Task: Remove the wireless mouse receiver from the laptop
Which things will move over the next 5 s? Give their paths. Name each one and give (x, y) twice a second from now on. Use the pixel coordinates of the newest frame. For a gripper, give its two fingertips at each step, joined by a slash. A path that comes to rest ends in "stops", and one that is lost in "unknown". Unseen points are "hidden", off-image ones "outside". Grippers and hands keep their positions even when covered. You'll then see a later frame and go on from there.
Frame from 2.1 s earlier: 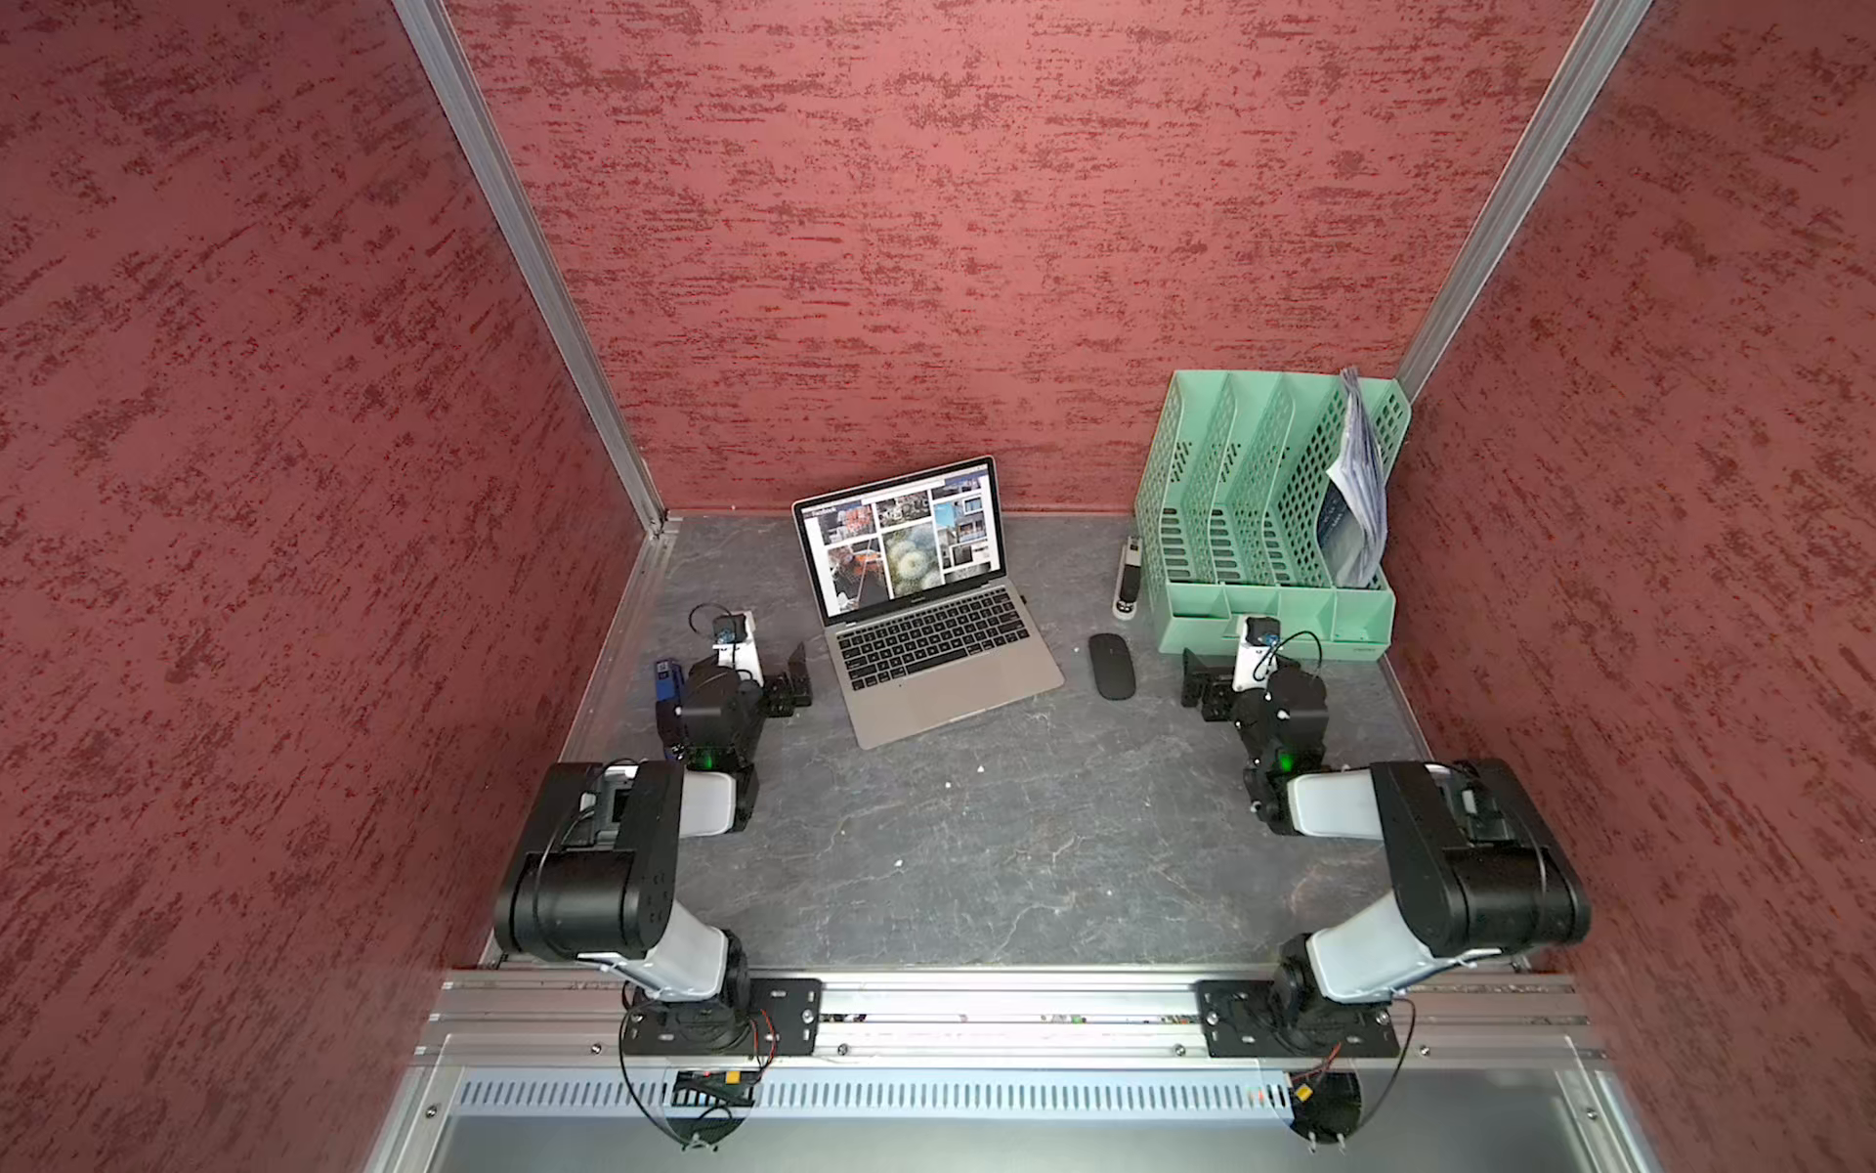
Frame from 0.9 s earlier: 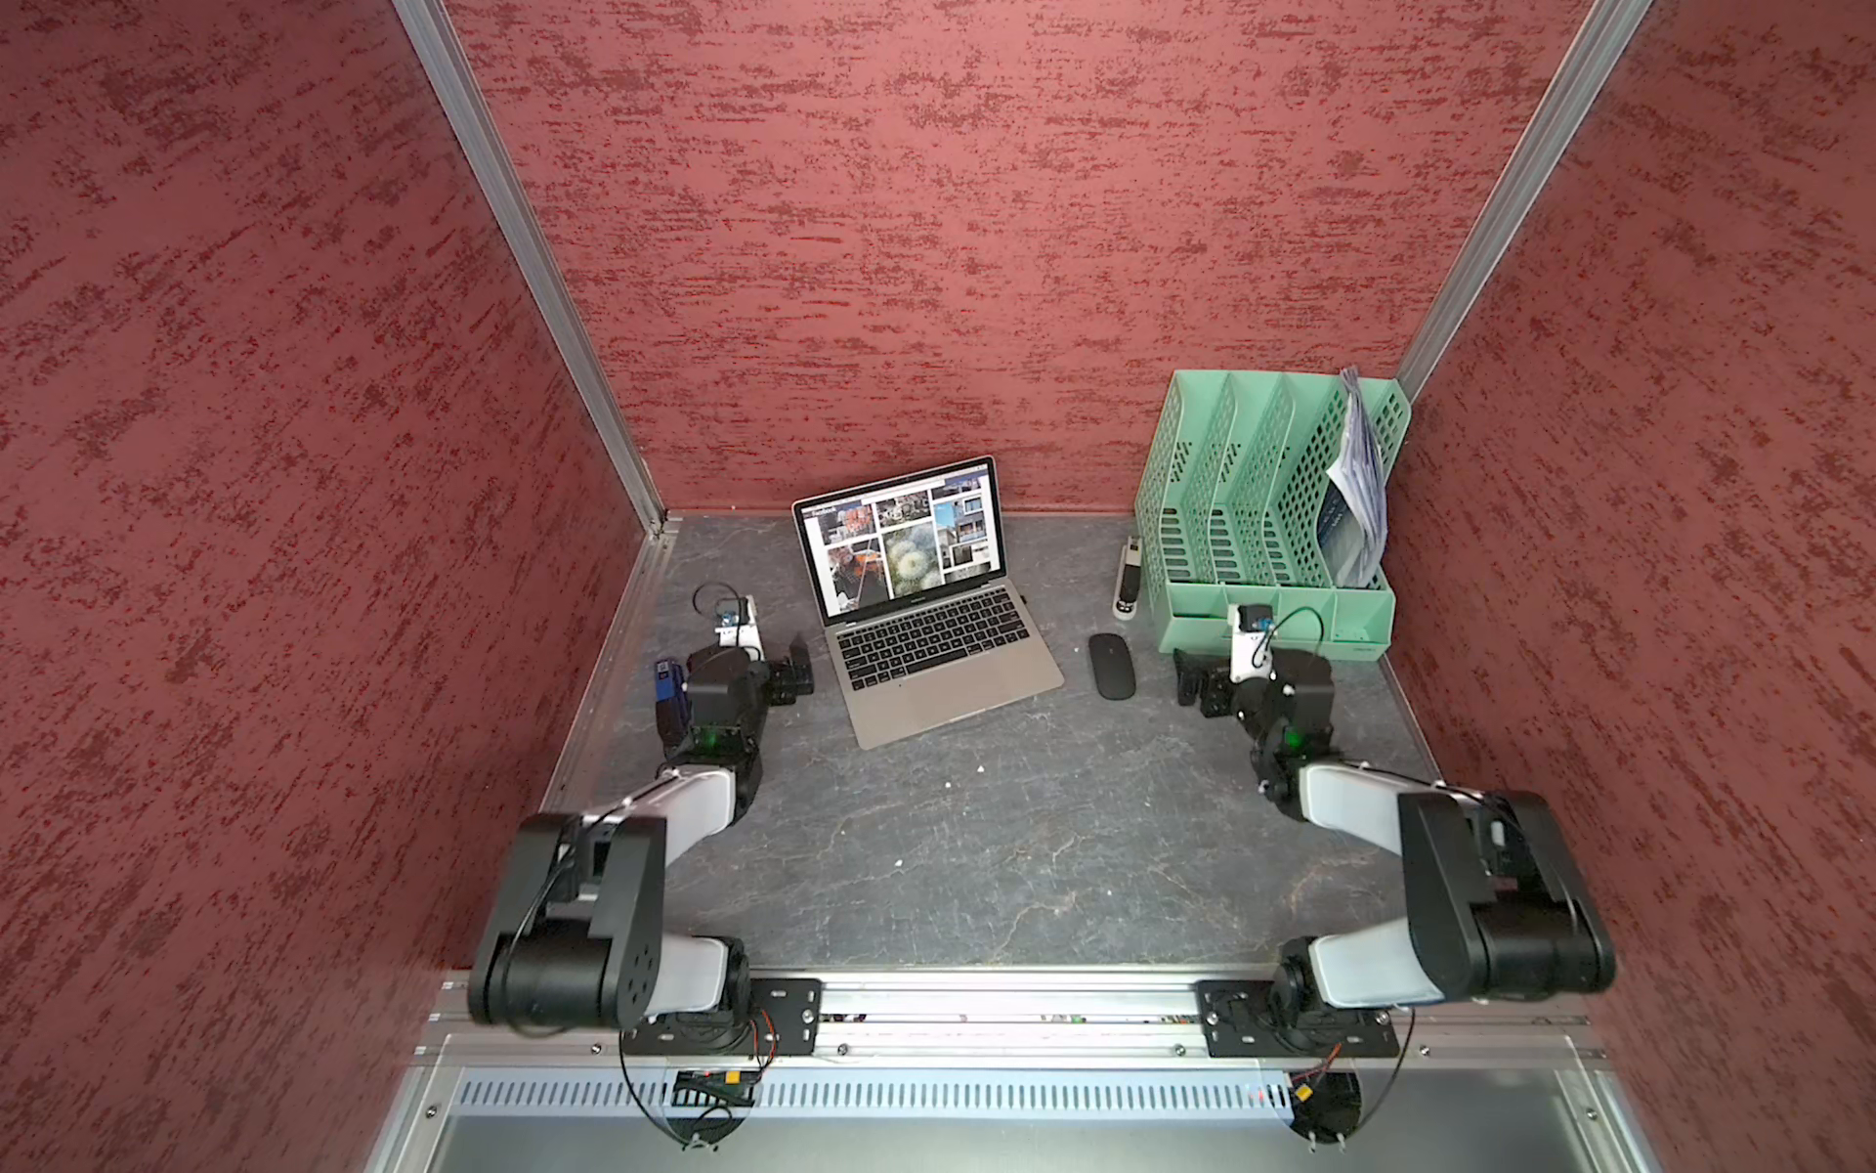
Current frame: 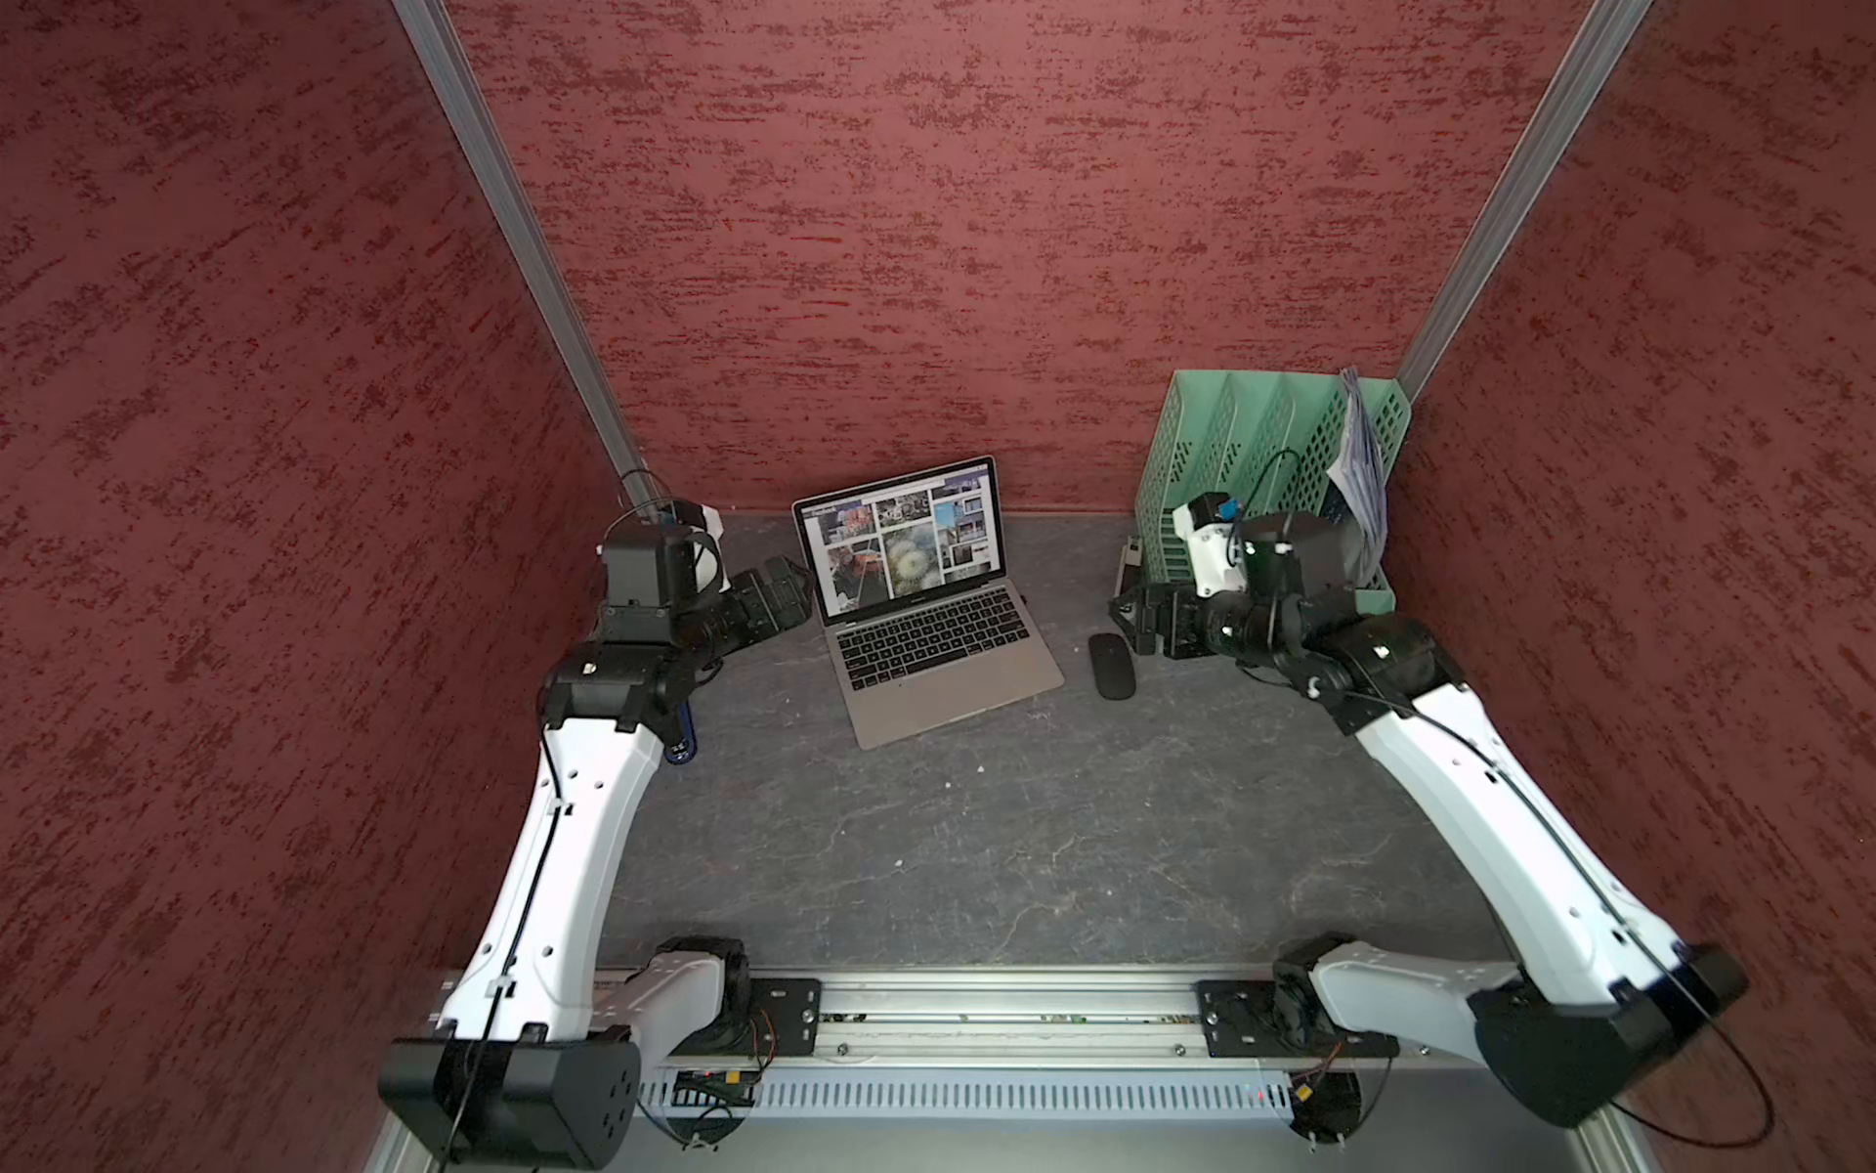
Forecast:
black wireless mouse: (1111, 666) (1111, 666) (1111, 666) (1111, 666) (1111, 666) (1111, 666) (1114, 666) (1054, 666) (994, 666) (976, 666) (964, 666)
robot's left gripper: (740, 607)/(810, 577) (803, 718)/(868, 678) (779, 715)/(846, 673) (781, 718)/(847, 677) (783, 713)/(848, 672) (785, 712)/(850, 671) (787, 711)/(851, 670) (827, 693)/(887, 652) (917, 702)/(963, 658) (934, 698)/(978, 654) (947, 676)/(980, 645)
robot's right gripper: (1111, 606)/(1177, 600) (1095, 687)/(1161, 670) (1068, 648)/(1132, 632) (1105, 670)/(1167, 664) (1091, 672)/(1151, 668) (1099, 683)/(1150, 676) (1101, 680)/(1140, 675) (1068, 668)/(1105, 652) (1002, 702)/(1029, 673) (980, 698)/(1005, 668) (971, 706)/(994, 676)

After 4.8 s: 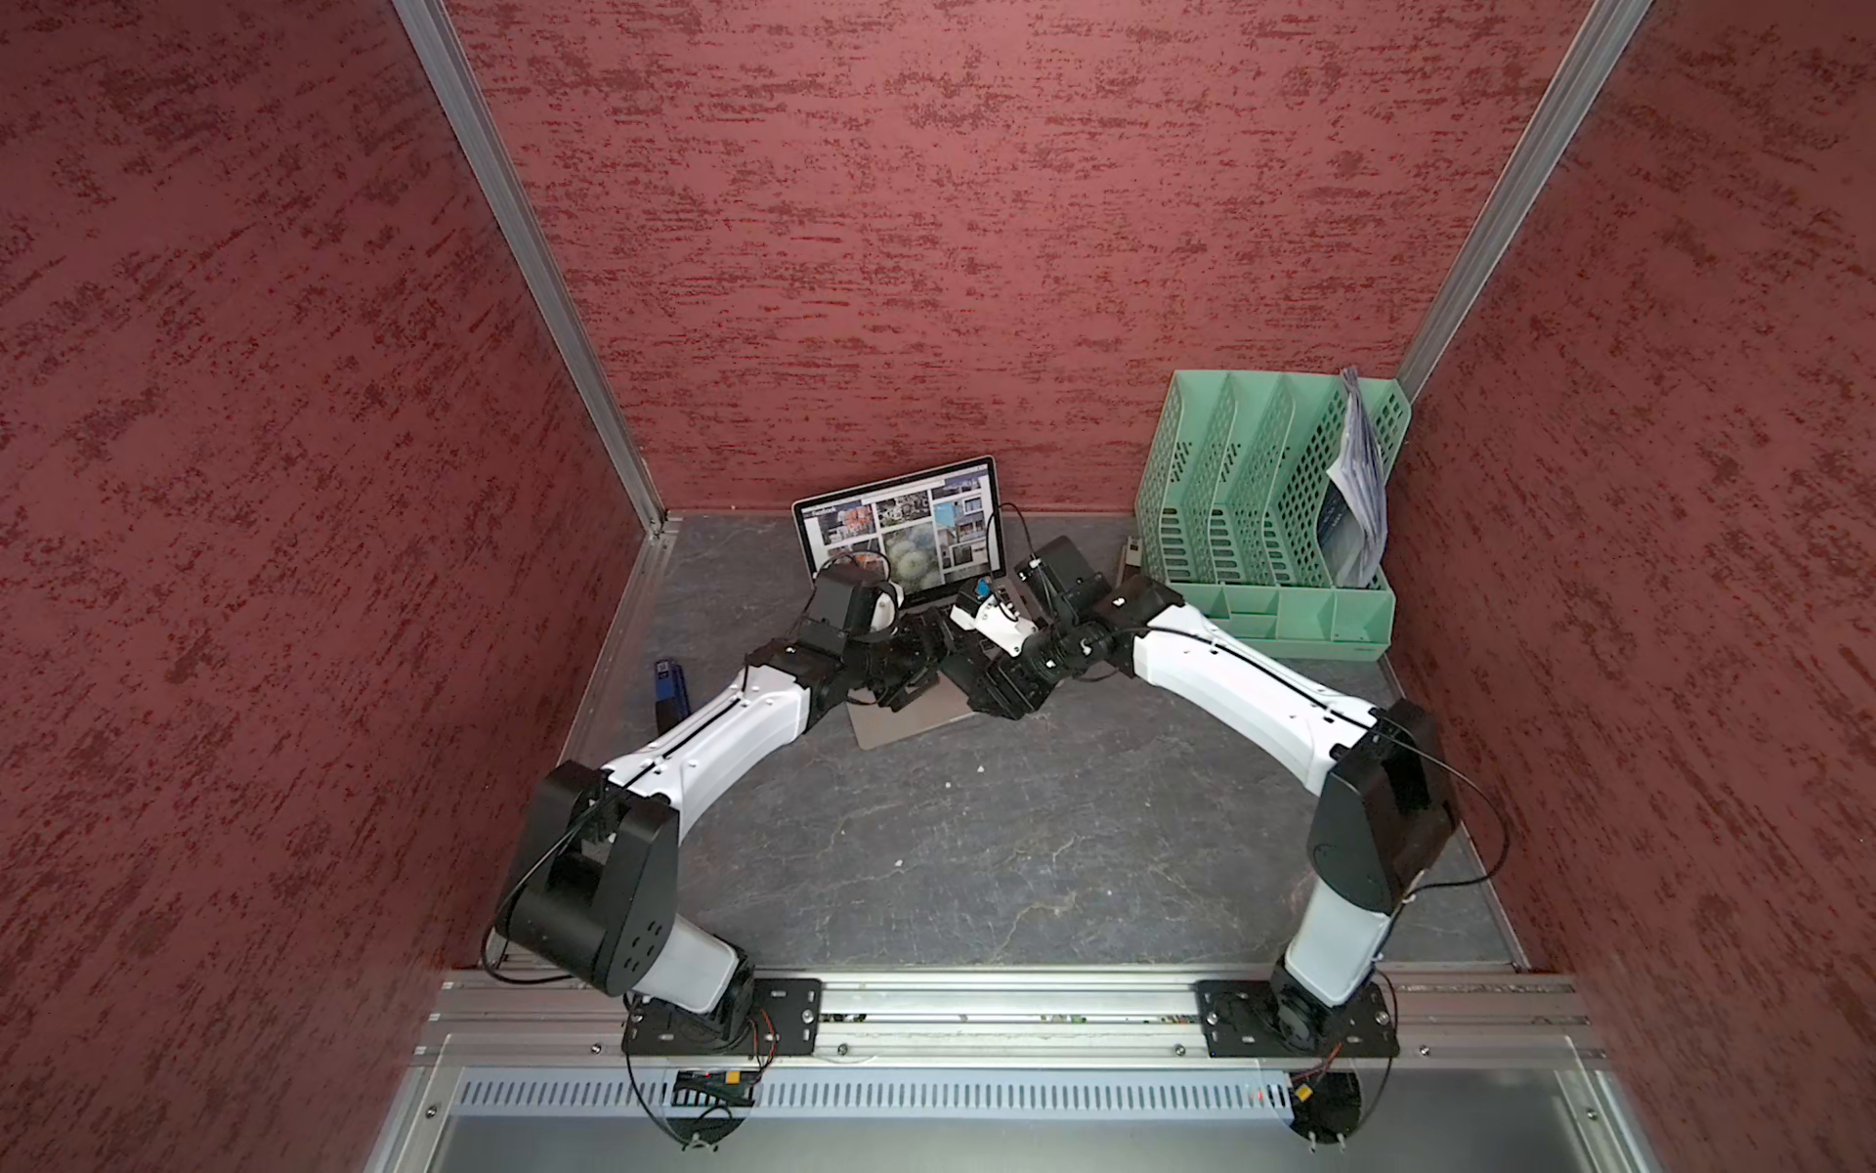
black wireless mouse: (964, 666) (964, 666) (964, 666) (957, 662) (935, 655) (927, 649) (926, 648) (926, 648) hidden (991, 780) (971, 820)
robot's left gripper: (939, 677)/(976, 641) (960, 665)/(979, 646) (968, 657)/(979, 646) (965, 662)/(976, 651) (958, 665)/(970, 651) (965, 673)/(976, 657) (966, 670)/(976, 655) (964, 671)/(982, 645) (946, 677)/(983, 620) (853, 641)/(901, 591) (832, 676)/(885, 632)
robot's right gripper: (972, 705)/(996, 675) (970, 706)/(993, 676) (969, 707)/(993, 678) (964, 697)/(999, 652) (979, 721)/(1010, 662) (965, 702)/(993, 652) (967, 691)/(992, 649) (973, 682)/(985, 661) (974, 691)/(985, 672) (987, 768)/(998, 749) (975, 828)/(980, 820)

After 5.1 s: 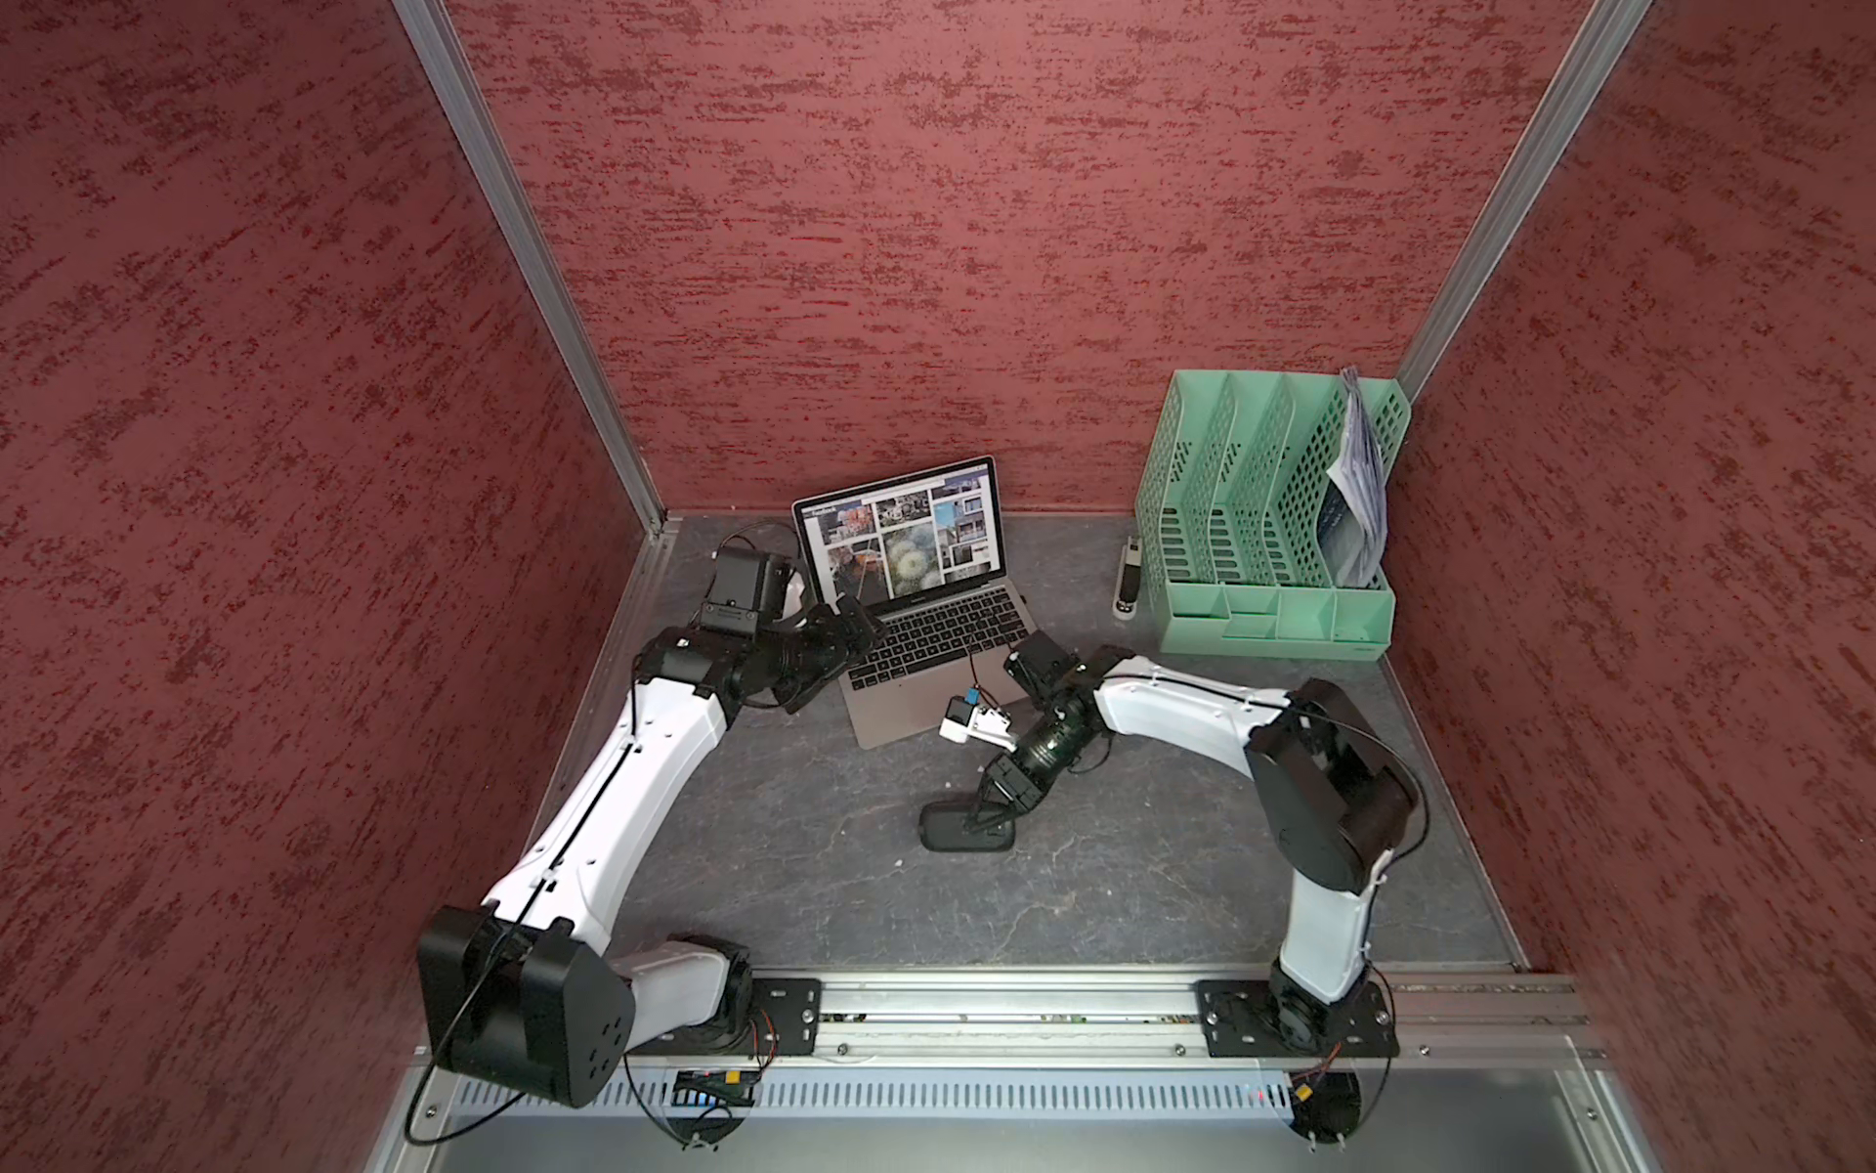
robot's left gripper: (832, 674)/(885, 631) (827, 685)/(884, 645) (829, 685)/(885, 645) (828, 688)/(885, 649) (782, 686)/(844, 642) (764, 646)/(805, 598) (743, 638)/(777, 587) (745, 636)/(777, 587) (772, 627)/(807, 581) (798, 631)/(836, 588) (791, 638)/(835, 597)
robot's right gripper: (970, 827)/(975, 820) (977, 841)/(982, 836) (976, 839)/(989, 829) (968, 833)/(994, 809) (994, 737)/(1036, 704) (1021, 573)/(1058, 563) (1021, 587)/(1048, 583) (1042, 611)/(1060, 609) (1052, 630)/(1069, 626) (1053, 674)/(1071, 668) (1051, 672)/(1070, 666)

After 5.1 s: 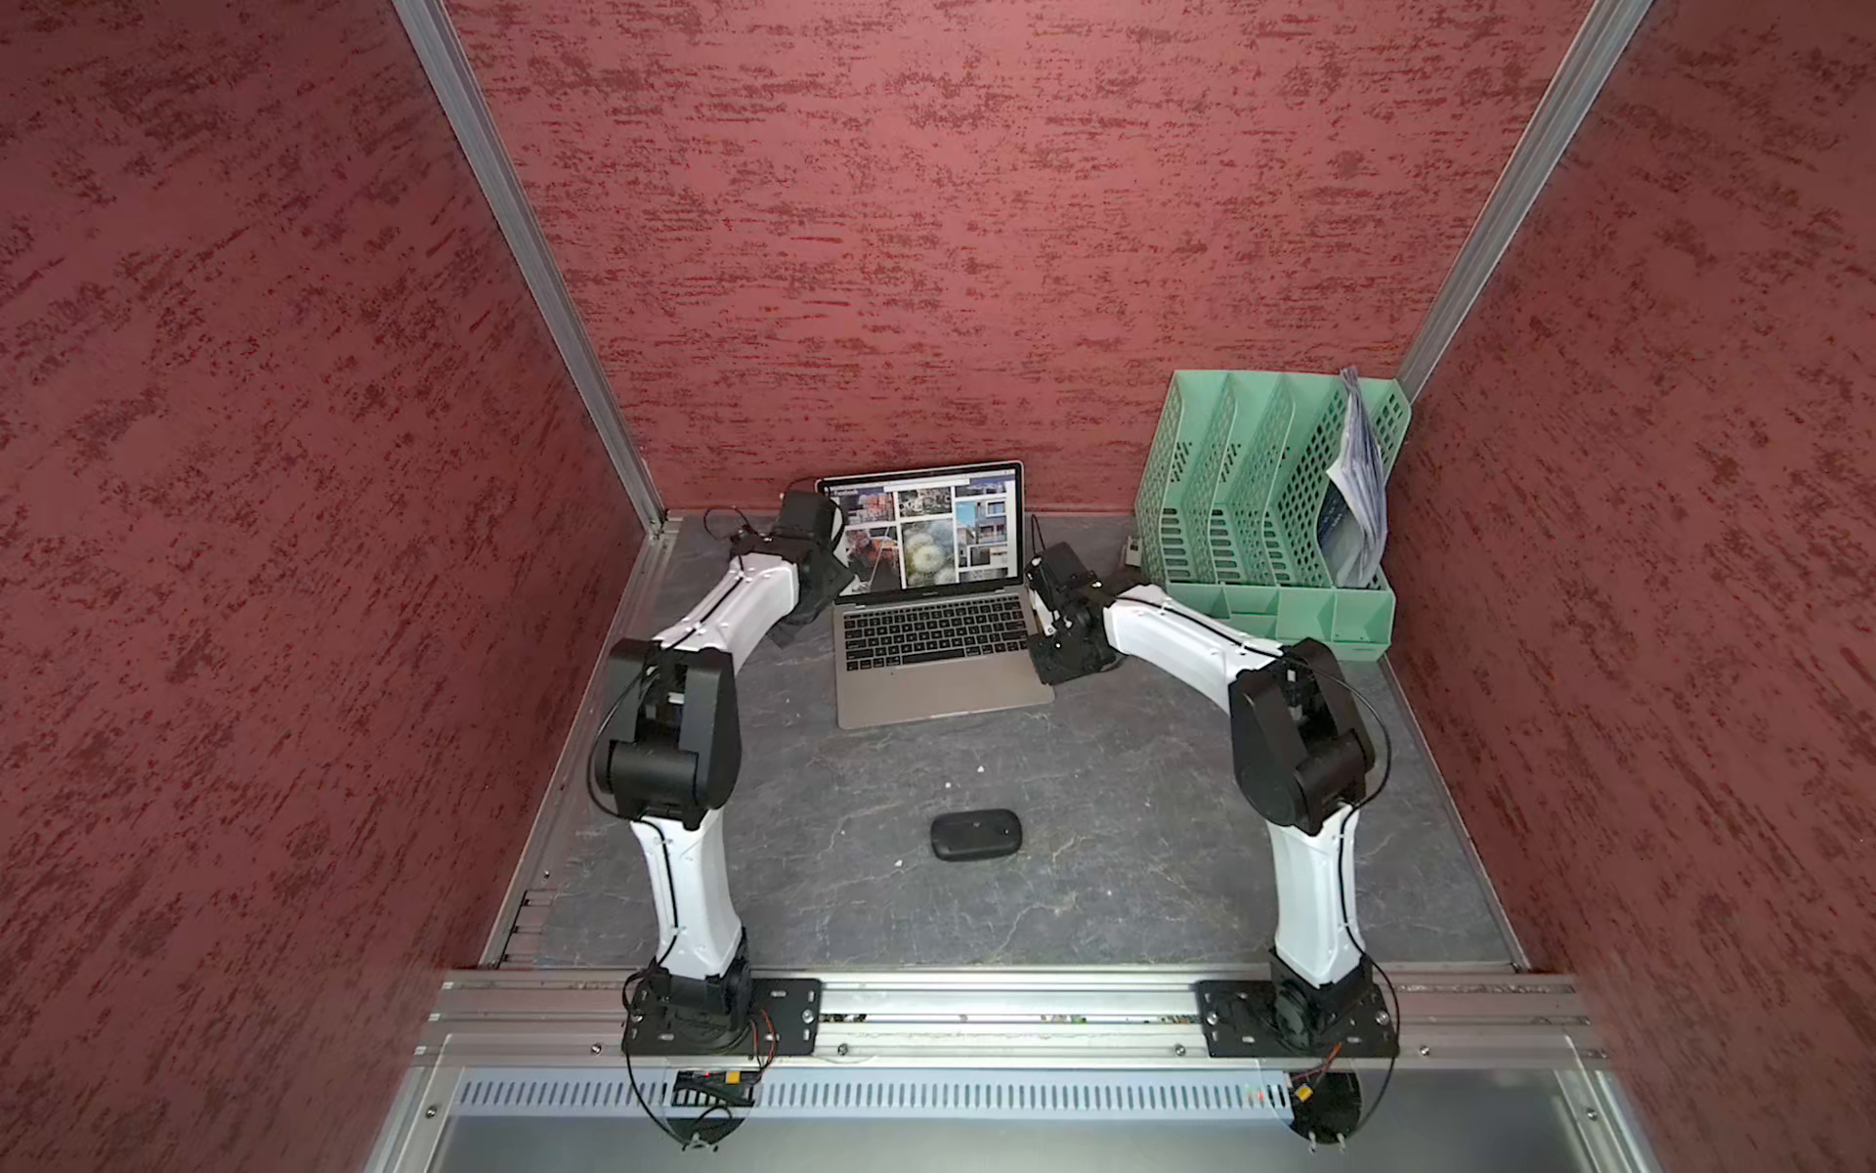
open silver laptop: (932, 595) (932, 595) (932, 595) (939, 595) (942, 595) (949, 595) (959, 593) (966, 592) stops
robot's left gripper: (781, 624)/(826, 582) (772, 609)/(772, 609) (806, 586)/(807, 585) (832, 589)/(833, 589) (836, 588)/(837, 587) (850, 590)/(850, 589) (861, 603)/(862, 603) (860, 643)/(861, 642) (865, 672)/(866, 672) (871, 677)/(872, 676) (842, 695)/(885, 664)
robot's right gripper: (1050, 669)/(1069, 664) (1059, 665)/(1061, 664) (1064, 652)/(1066, 651) (1051, 657)/(1053, 656) (1047, 666)/(1049, 665) (1055, 670)/(1057, 670) (1063, 676)/(1065, 676) (1075, 666)/(1077, 666) (1097, 689)/(1100, 689) (1088, 682)/(1091, 682) (1086, 669)/(1129, 659)

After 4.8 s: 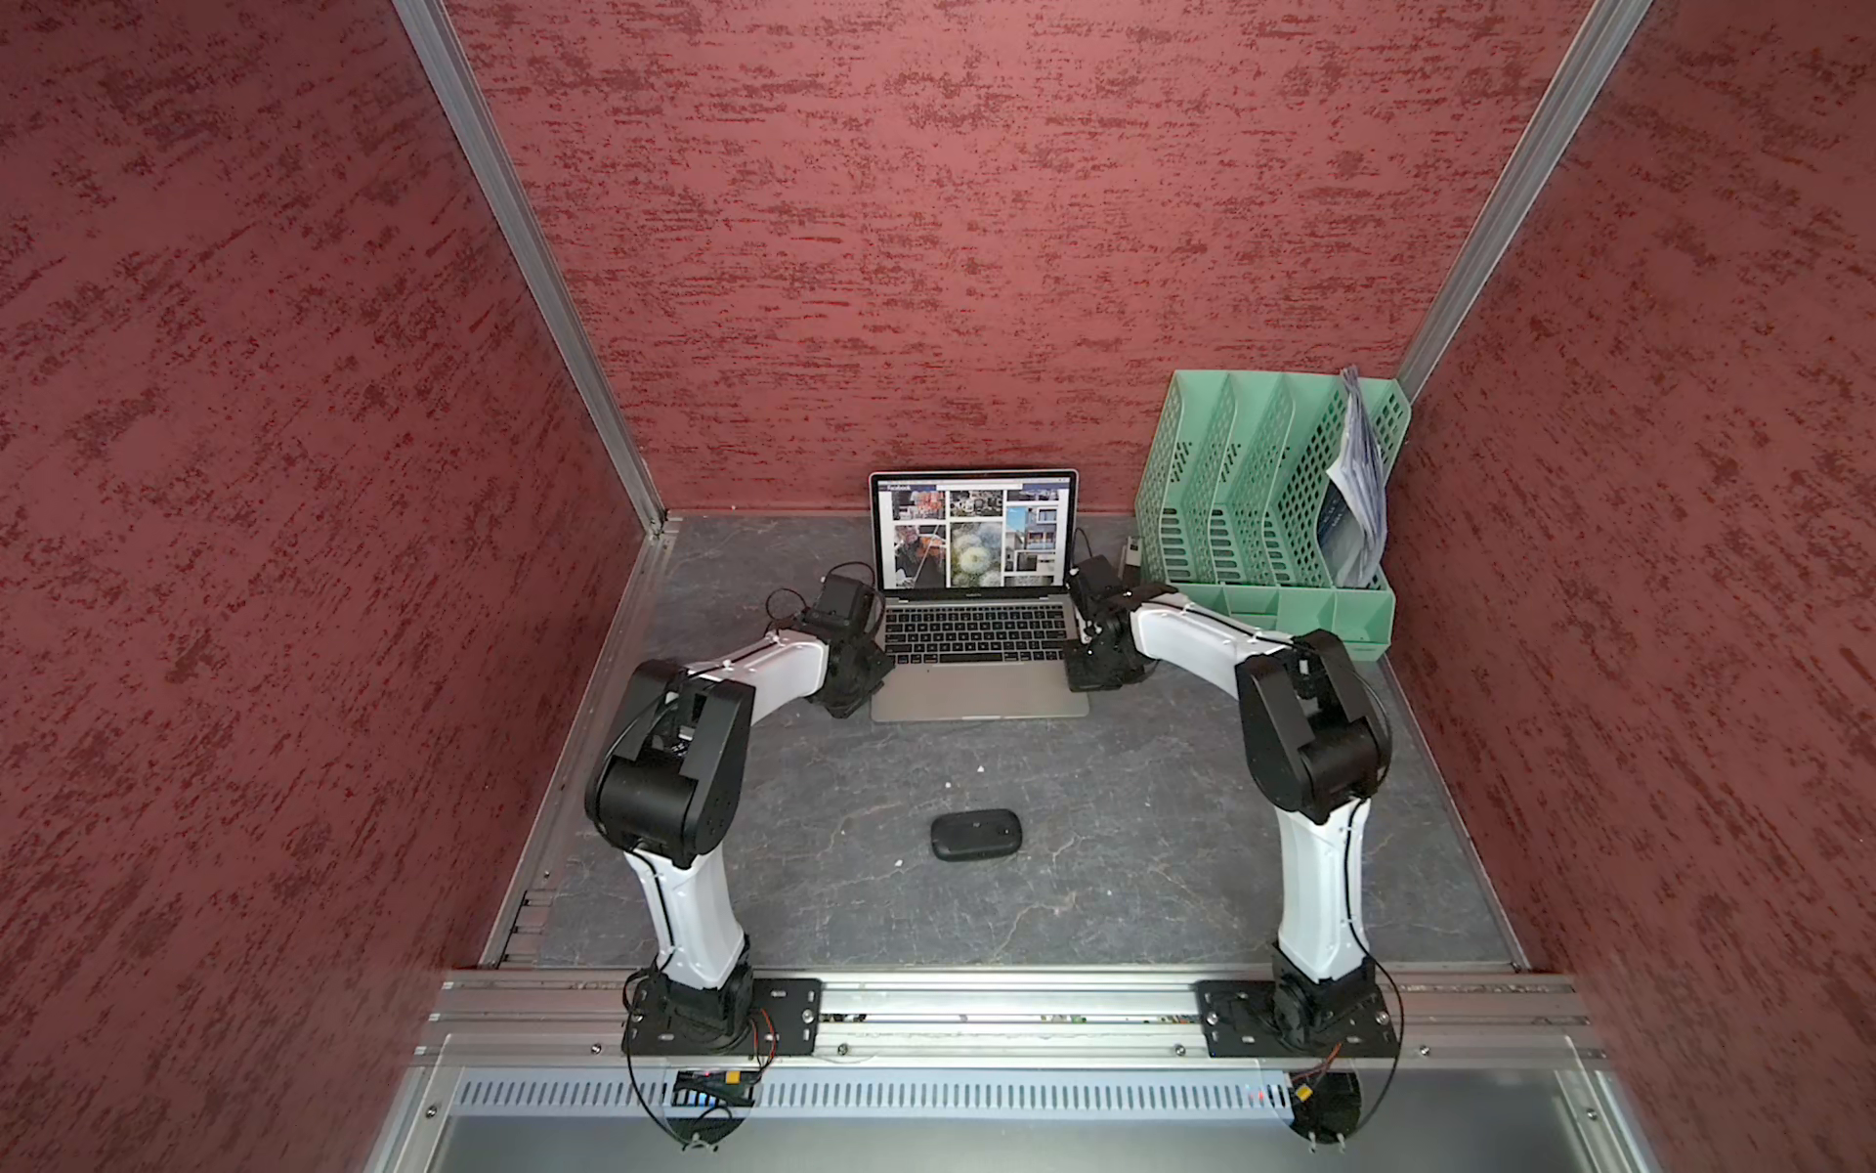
robot's left gripper: (871, 686)/(873, 685) (804, 610)/(868, 572) (826, 572)/(897, 555) (862, 616)/(937, 632) (821, 612)/(890, 601) (841, 640)/(900, 615) (838, 650)/(893, 623) (845, 656)/(898, 629) (843, 682)/(895, 656) (827, 692)/(881, 676) (827, 694)/(881, 678)
robot's right gripper: (1090, 680)/(1093, 680) (1080, 566)/(1149, 541) (1085, 651)/(1108, 580) (1048, 708)/(1071, 657) (1077, 620)/(1085, 568) (1091, 618)/(1097, 578) (1091, 627)/(1090, 595) (1091, 638)/(1089, 606) stops

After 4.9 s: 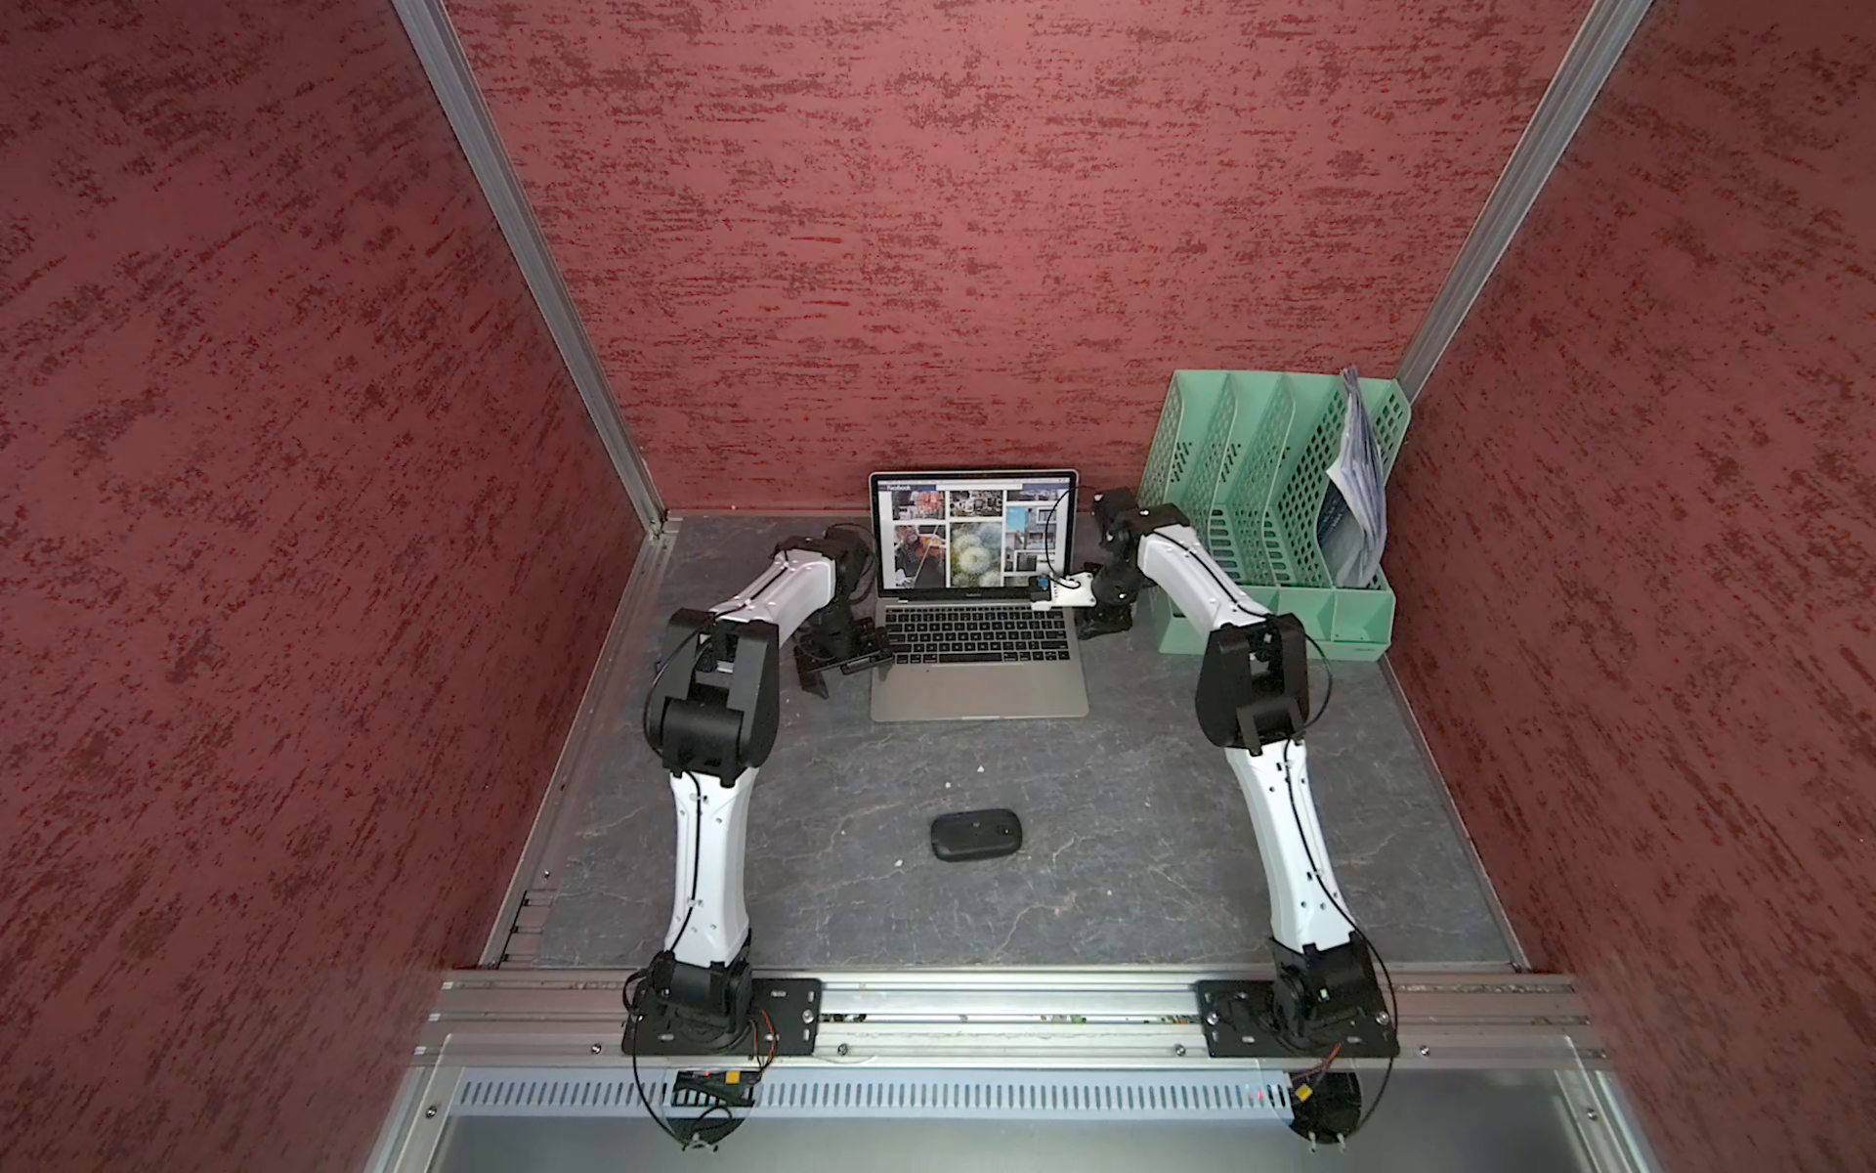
robot's left gripper: (827, 694)/(881, 678) (827, 694)/(881, 679) (827, 694)/(881, 679) (827, 694)/(881, 679) (827, 694)/(881, 679) (827, 694)/(881, 679) (825, 693)/(881, 677) (807, 606)/(877, 592) (837, 658)/(907, 673) (898, 683)/(935, 759) (894, 727)/(917, 807)
robot's right gripper: (1084, 637)/(1081, 616) (1083, 628)/(1081, 617) (1083, 627)/(1082, 618) (1086, 628)/(1084, 619) (1092, 628)/(1091, 619) (1098, 630)/(1097, 621) (1119, 638)/(1118, 630) (1124, 627)/(1124, 617) (1069, 747)/(1070, 735) (1043, 799)/(1046, 788) (1025, 829)/(1029, 818)

